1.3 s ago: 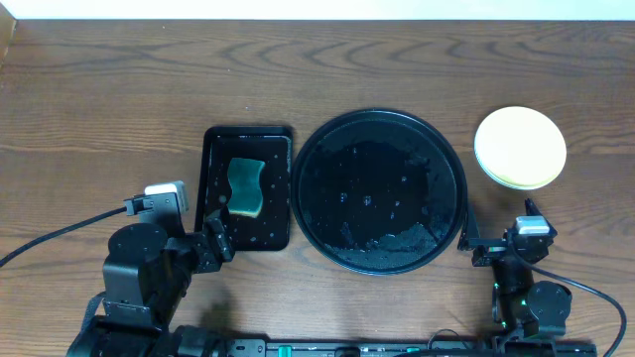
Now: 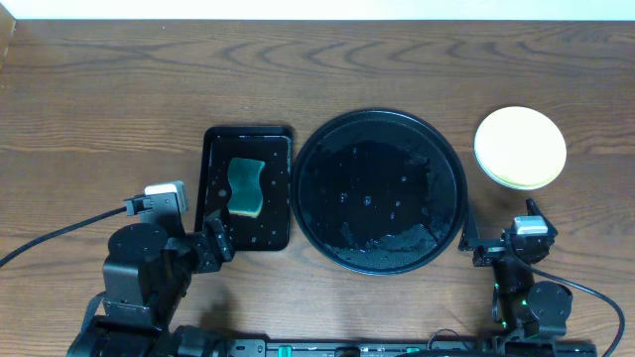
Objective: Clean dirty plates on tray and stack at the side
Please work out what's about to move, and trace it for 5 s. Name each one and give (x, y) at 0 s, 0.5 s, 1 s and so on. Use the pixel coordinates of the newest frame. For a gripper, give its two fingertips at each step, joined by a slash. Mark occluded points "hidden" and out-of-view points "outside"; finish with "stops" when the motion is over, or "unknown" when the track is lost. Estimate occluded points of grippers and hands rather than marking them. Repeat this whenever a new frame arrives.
robot's left gripper: (194, 208)/(241, 213) (194, 208)/(241, 213) (194, 208)/(241, 213) (194, 208)/(241, 213) (194, 208)/(241, 213) (194, 208)/(241, 213) (192, 212)/(238, 217) (194, 208)/(236, 209) (183, 197)/(225, 196) (185, 201)/(228, 202) (185, 200)/(229, 202)

